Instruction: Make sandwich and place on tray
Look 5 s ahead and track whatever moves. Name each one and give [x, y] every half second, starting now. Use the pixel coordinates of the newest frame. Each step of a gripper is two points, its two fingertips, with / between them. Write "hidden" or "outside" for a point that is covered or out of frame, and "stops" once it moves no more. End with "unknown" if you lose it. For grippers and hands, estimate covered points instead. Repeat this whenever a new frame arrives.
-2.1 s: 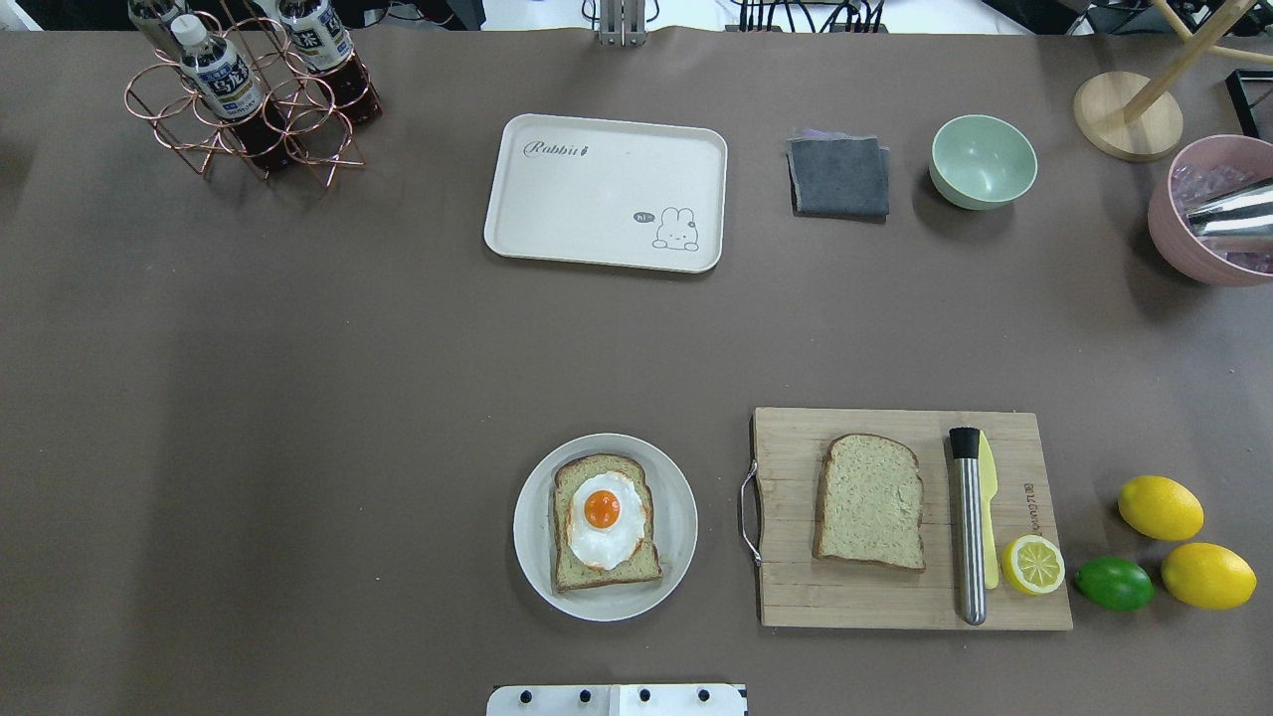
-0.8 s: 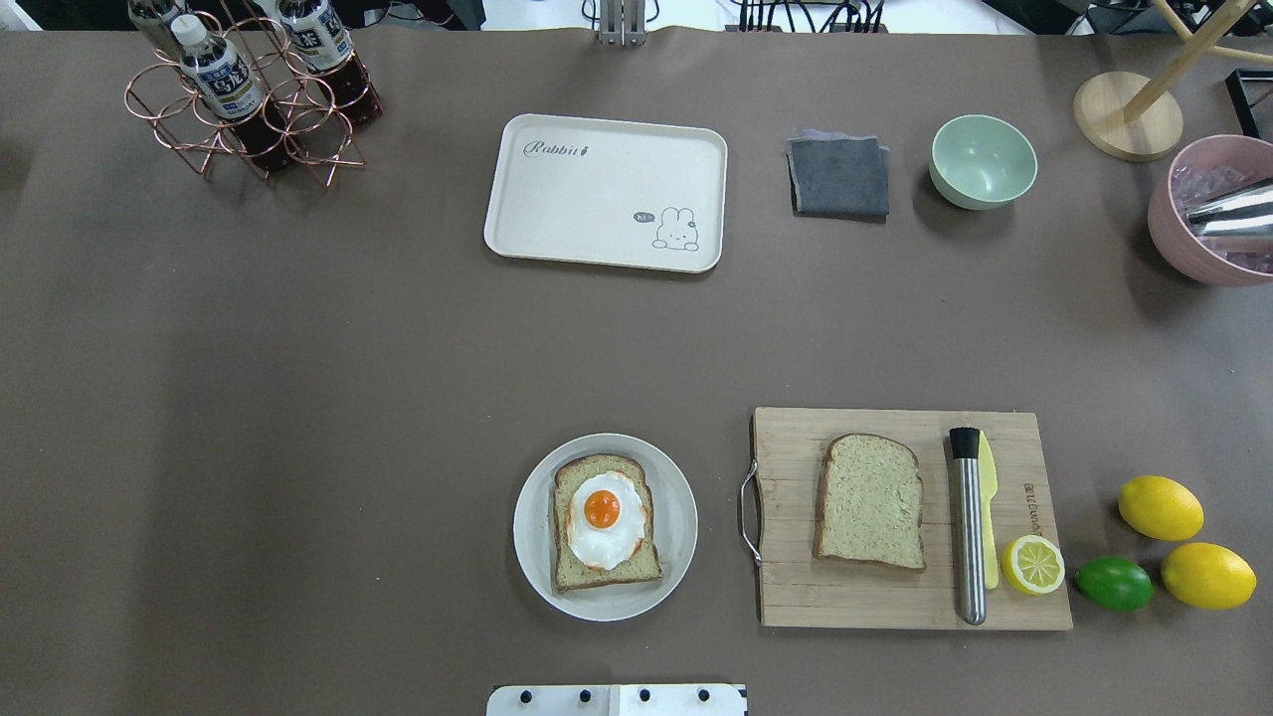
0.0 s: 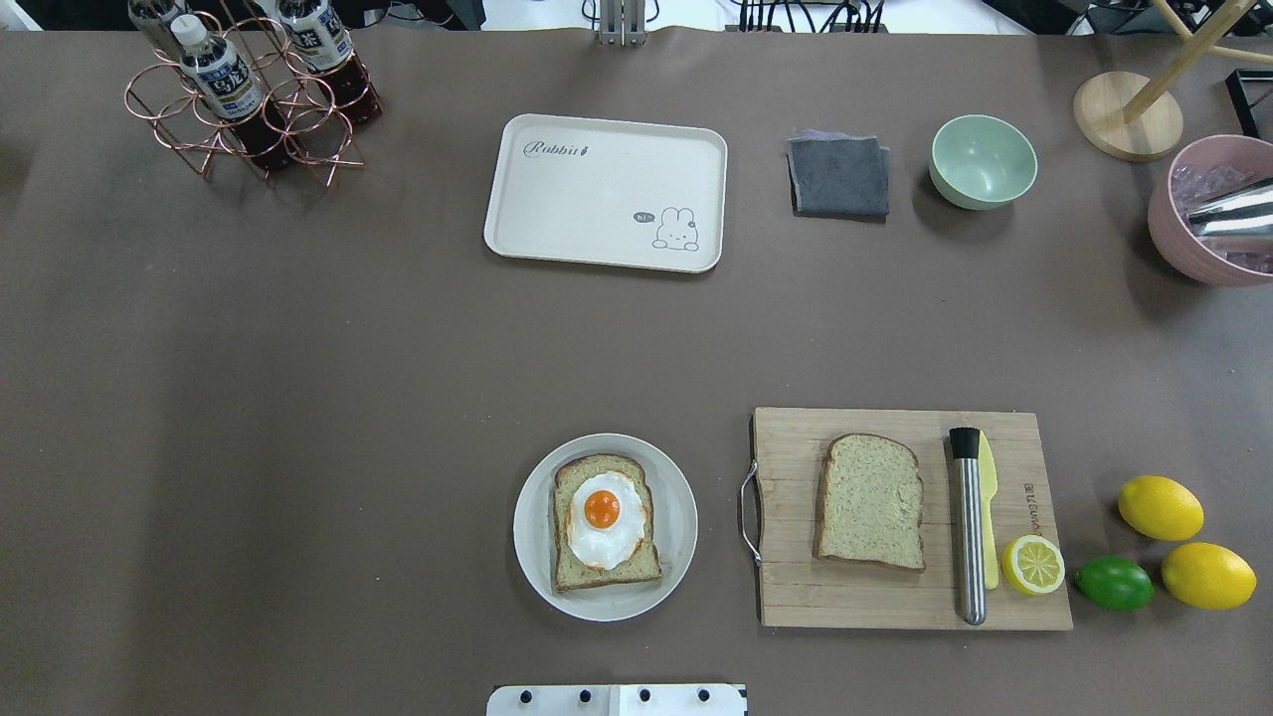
robot's left gripper: outside outside outside outside outside outside [74, 229]/[133, 245] [183, 243]/[245, 252] [221, 247]/[282, 255] [234, 241]/[296, 249] [236, 240]/[298, 249]
robot's right gripper: outside outside outside outside outside outside [1184, 231]/[1252, 227] [999, 263]/[1071, 270] [919, 315]/[992, 336] [889, 363]/[958, 388] [881, 409]/[944, 432]

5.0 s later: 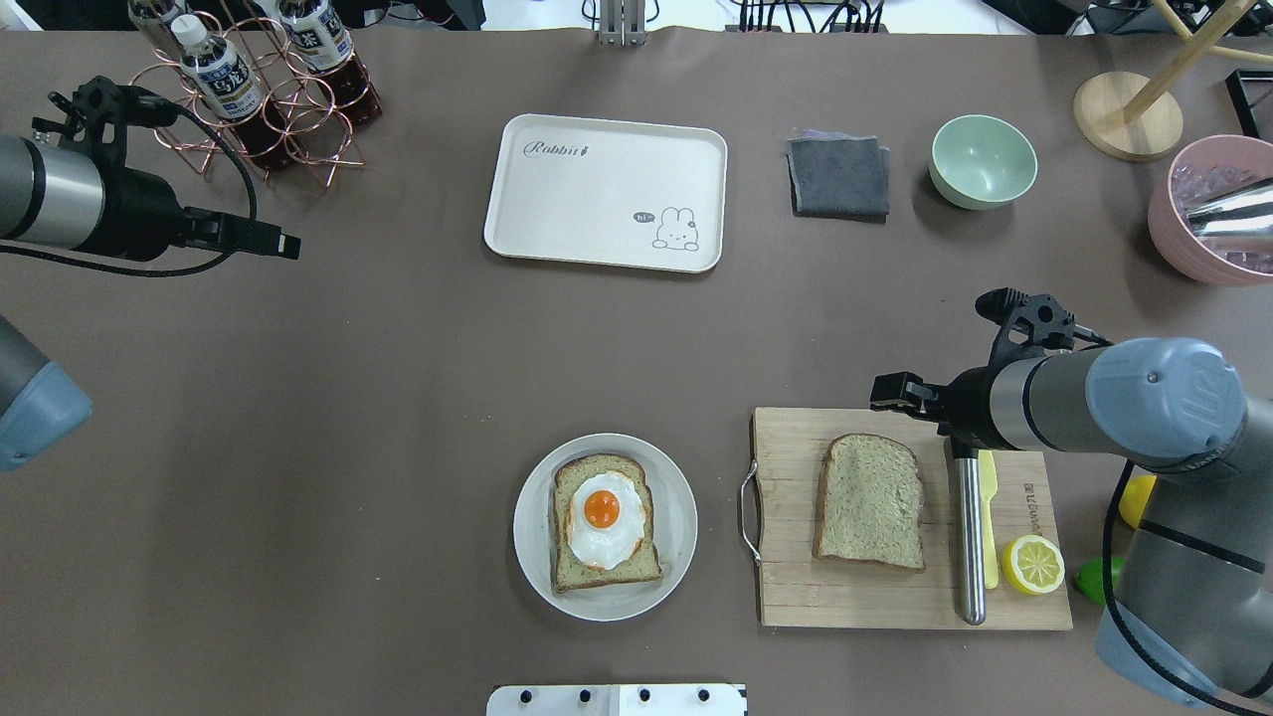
plain bread slice: [869, 503] [869, 503] [869, 503] [869, 503] [863, 504] [858, 485] [839, 444] [772, 429] [676, 455] [609, 493] [591, 521]
robot's left gripper: [236, 240]/[298, 249] [242, 244]/[304, 254] [247, 247]/[309, 258] [246, 247]/[308, 258] [246, 247]/[308, 258] [246, 247]/[308, 258] [245, 248]/[307, 258] [242, 252]/[304, 262] [237, 258]/[300, 266] [224, 265]/[287, 270] [222, 267]/[285, 269]
robot's right gripper: [881, 406]/[943, 429] [897, 437]/[955, 457] [890, 454]/[941, 471] [890, 463]/[932, 476] [905, 471]/[911, 473] [905, 457]/[905, 457] [884, 400]/[885, 400] [823, 373]/[823, 373] [701, 392]/[701, 392] [616, 453]/[616, 453] [598, 491]/[598, 491]

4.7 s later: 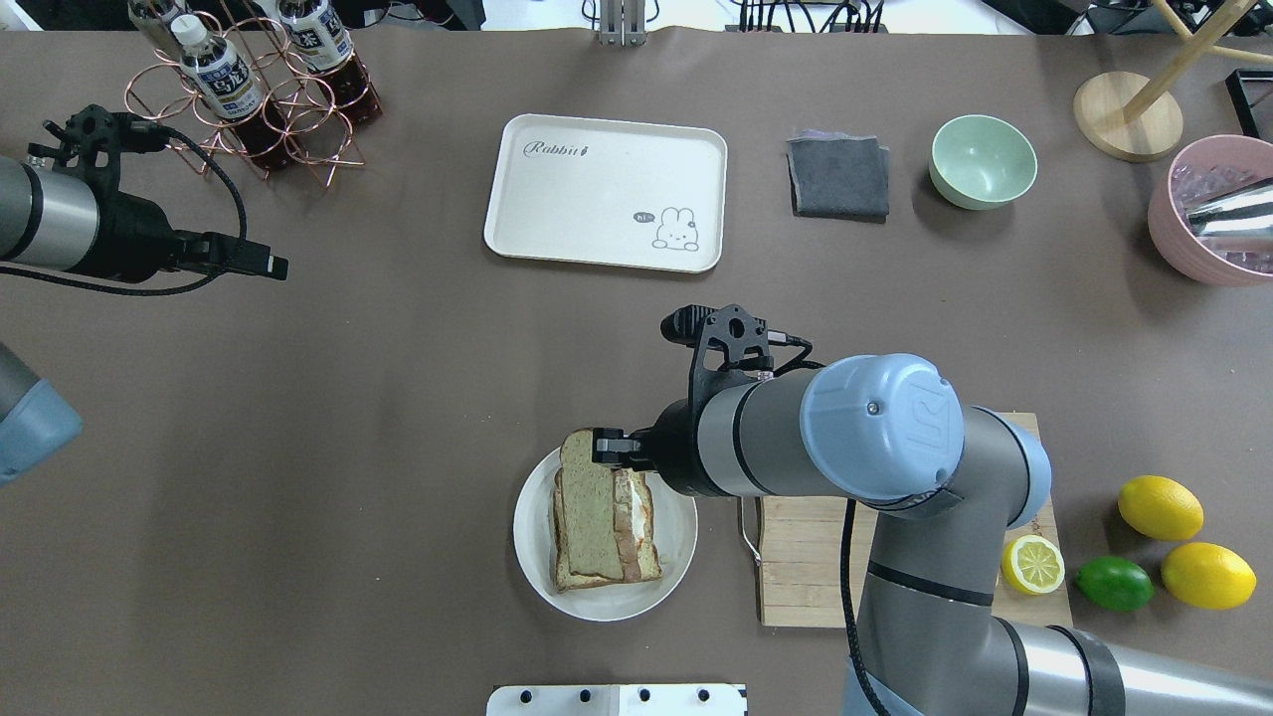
plain bread slice: [595, 507] [589, 527] [586, 542] [595, 539] [604, 532] [611, 526] stops
robot's left gripper: [222, 266]/[285, 270] [223, 267]/[285, 269] [223, 266]/[286, 268] [224, 266]/[287, 268] [228, 264]/[291, 266] [231, 264]/[294, 267] [232, 264]/[294, 267] [232, 264]/[295, 266] [238, 274]/[302, 267] [314, 324]/[378, 317] [397, 392]/[462, 387]
robot's right gripper: [608, 466]/[608, 466] [596, 496]/[596, 496] [599, 496]/[599, 496] [613, 487]/[613, 487] [635, 473]/[636, 473] [647, 470]/[648, 470] [629, 463]/[666, 462] [662, 388]/[738, 390] [849, 295]/[925, 288] [1125, 271]/[1205, 252] outside

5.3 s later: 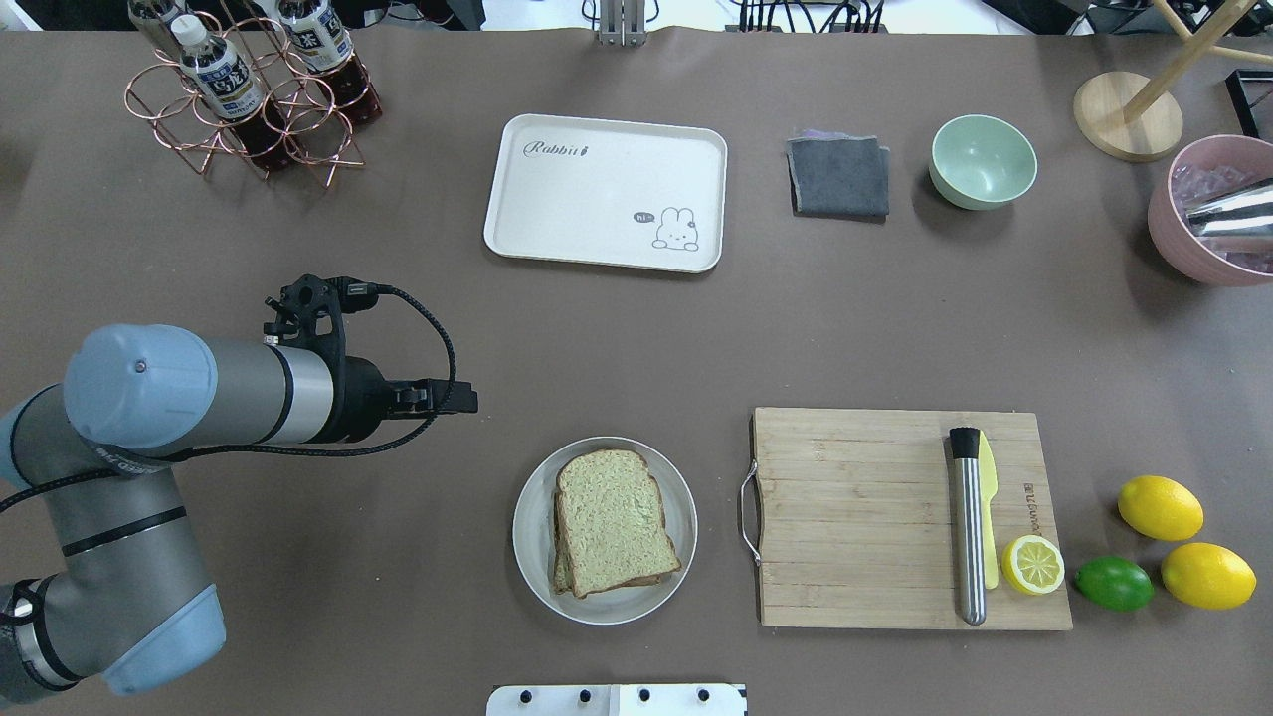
plain bread slice: [613, 523] [613, 523] [613, 523] [613, 523] [613, 523] [613, 523] [613, 523] [614, 527] [613, 525] [620, 472] [622, 422]
round white plate: [605, 531] [605, 531] [605, 531] [605, 531] [605, 531] [605, 531] [605, 531] [607, 533] [605, 531] [611, 480] [615, 431]
bread slice with fried egg: [605, 527] [605, 527] [605, 527] [605, 527] [605, 527] [605, 527] [605, 527] [605, 531] [605, 529] [611, 478] [614, 428]
robot's left gripper: [405, 408]/[473, 403] [407, 455]/[477, 453] [453, 539]/[522, 538] [482, 549]/[537, 549] [506, 535]/[546, 534] [501, 525]/[535, 524] [501, 530]/[532, 529] [518, 531]/[525, 530] [520, 524]/[521, 524] [522, 486]/[524, 486] [526, 403]/[527, 403]

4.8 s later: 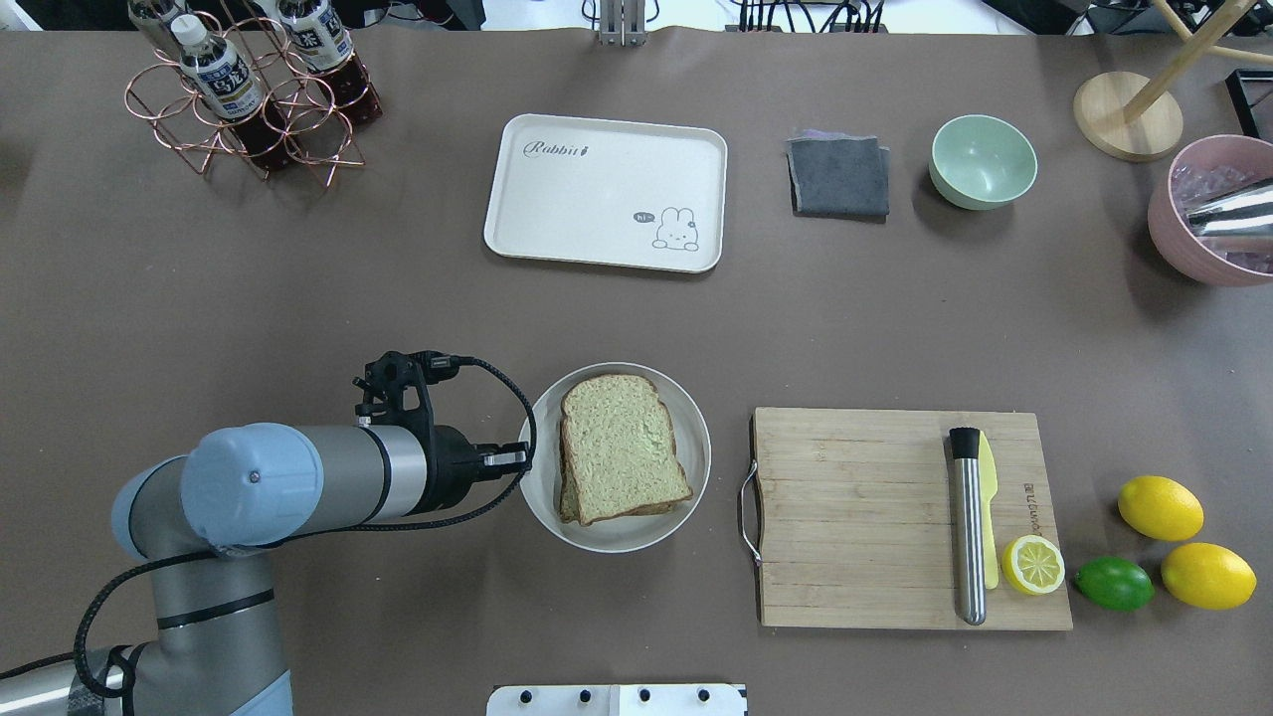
plain bread slice: [623, 447] [621, 381] [618, 252] [617, 147] [619, 141] [621, 144] [615, 161] stops
round white plate: [615, 455] [615, 391] [614, 263] [611, 159] [607, 153] [610, 159] [605, 179] stops
bread slice with fried egg: [615, 453] [613, 387] [611, 261] [609, 159] [609, 153] [612, 158] [607, 175] stops
robot's left gripper: [526, 442]/[528, 441] [523, 322]/[525, 321] [521, 217]/[523, 217] [534, 170]/[536, 170] [536, 165]/[537, 165] [541, 163]/[543, 162] [503, 164]/[557, 147] [443, 199]/[507, 180] [319, 270]/[390, 258] [12, 278]/[84, 292] outside

